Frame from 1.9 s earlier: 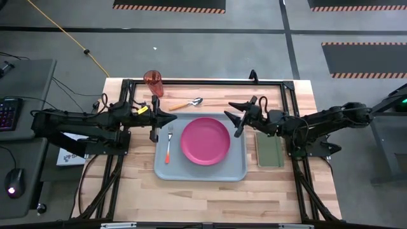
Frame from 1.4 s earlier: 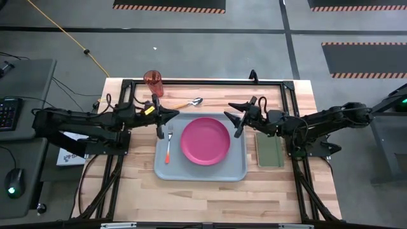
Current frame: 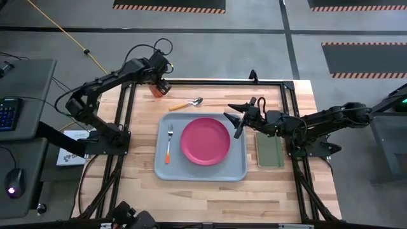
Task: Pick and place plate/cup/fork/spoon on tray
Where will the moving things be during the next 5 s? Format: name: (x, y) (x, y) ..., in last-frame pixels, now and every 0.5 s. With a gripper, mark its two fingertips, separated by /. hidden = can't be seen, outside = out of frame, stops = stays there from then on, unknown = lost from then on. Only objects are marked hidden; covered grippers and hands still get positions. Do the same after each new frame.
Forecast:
translucent red cup: (154, 83) (154, 83) (154, 83) (168, 89) hidden hidden hidden hidden (167, 121) stops
fork with orange handle: (169, 144) (169, 144) (169, 144) (169, 144) (169, 144) (169, 144) (168, 148) (167, 153) stops
robot's left gripper: (156, 78)/(162, 84) (154, 84)/(160, 90) (154, 85)/(155, 86) (165, 88)/(166, 88) (171, 113)/(171, 113) (171, 118)/(171, 118) (169, 124)/(169, 124) (167, 129)/(167, 129) (167, 126)/(167, 126) (167, 125)/(167, 127) (169, 123)/(170, 128)

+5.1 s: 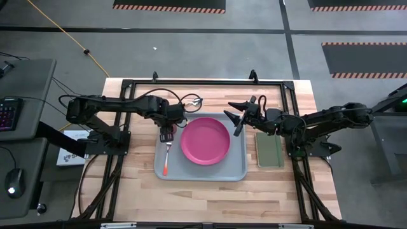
robot's left gripper: (169, 122)/(170, 128) (170, 117)/(171, 125) (173, 98)/(176, 106) (167, 90)/(170, 97) (169, 96)/(172, 102) (169, 98)/(172, 104) (169, 99)/(172, 106) (179, 90)/(183, 94) (197, 94)/(199, 97) (192, 99)/(194, 102) (183, 104)/(184, 106)
robot's right gripper: (224, 111)/(228, 104) (224, 111)/(228, 104) (223, 112)/(227, 105) (219, 101)/(223, 98) (204, 100)/(209, 98) (200, 100)/(206, 99) (211, 95)/(216, 91) (237, 106)/(243, 103) (239, 110)/(244, 107) stops

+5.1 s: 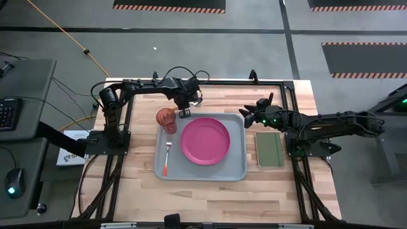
spoon with yellow-orange handle: (186, 104) (186, 104) (185, 102) (183, 97) (189, 83) (183, 110) (178, 154) (172, 155) (172, 154) (172, 154) (174, 150)
robot's left gripper: (185, 104)/(185, 106) (182, 101)/(183, 107) (182, 102)/(183, 108) (179, 98)/(180, 99) (184, 85)/(184, 86) (180, 110)/(180, 112) (177, 159)/(178, 161) (172, 156)/(173, 157) (175, 155)/(176, 156) (172, 158)/(174, 159) (174, 153)/(176, 154)
robot's right gripper: (239, 109)/(244, 106) (239, 110)/(244, 106) (239, 109)/(244, 106) (239, 109)/(243, 106) (239, 109)/(244, 106) (239, 108)/(244, 105) (239, 107)/(243, 104) (238, 107)/(242, 104) (222, 119)/(224, 115) (218, 119)/(220, 114) (218, 119)/(220, 114)

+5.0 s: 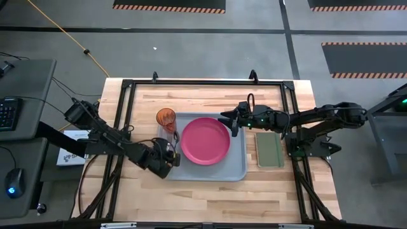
robot's left gripper: (174, 153)/(176, 154) (174, 153)/(176, 154) (172, 151)/(174, 152) (174, 153)/(176, 153) (171, 149)/(173, 150) (170, 153)/(170, 153) (170, 156)/(170, 156) (171, 155)/(171, 155) (171, 132)/(171, 132) (159, 131)/(159, 131) (160, 135)/(160, 135)

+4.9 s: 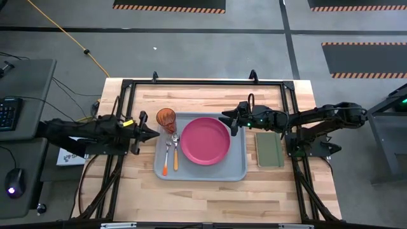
robot's right gripper: (218, 118)/(221, 114) (219, 119)/(221, 115) (233, 113)/(235, 111) (249, 112)/(249, 112) (252, 121)/(252, 121) (251, 125)/(251, 125) (252, 125)/(252, 125) (257, 122)/(257, 122) stops

